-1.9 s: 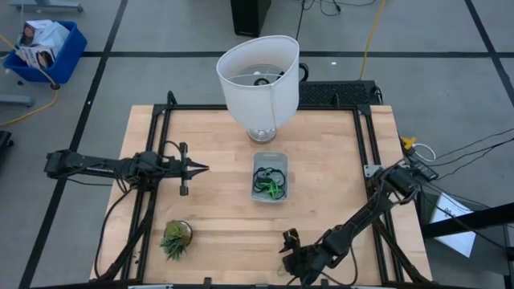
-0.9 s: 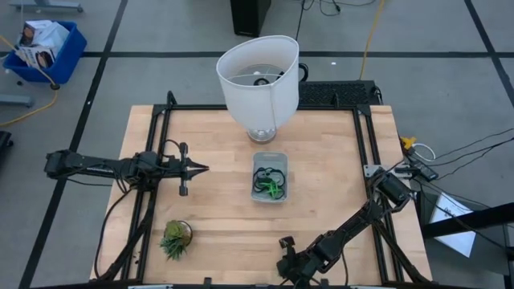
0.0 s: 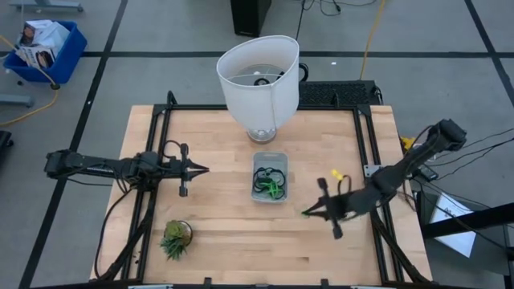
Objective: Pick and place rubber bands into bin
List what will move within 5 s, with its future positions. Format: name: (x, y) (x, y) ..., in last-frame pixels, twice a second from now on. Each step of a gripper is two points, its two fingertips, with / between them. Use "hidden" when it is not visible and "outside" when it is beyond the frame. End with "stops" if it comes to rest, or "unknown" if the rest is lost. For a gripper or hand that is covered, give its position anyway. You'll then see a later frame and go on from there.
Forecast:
light green rubber band: (306, 214) (308, 199) (301, 187) (283, 181) (272, 182) stops
robot's left gripper: (209, 169)/(209, 171) (209, 170)/(209, 171) (209, 170)/(209, 171) (209, 170)/(209, 171) (209, 171)/(209, 172) (209, 172)/(209, 173) (205, 170)/(205, 170) (205, 173)/(205, 173) (204, 173)/(204, 173) (204, 174)/(204, 174) (200, 175)/(200, 175)
robot's right gripper: (302, 215)/(302, 215) (311, 195)/(311, 195) (310, 181)/(310, 181) (278, 174)/(278, 174) (272, 175)/(272, 172) (280, 175)/(279, 170) (306, 164)/(306, 163) (314, 169)/(314, 169) (316, 170)/(316, 170) (319, 165)/(319, 165) (322, 167)/(322, 167)

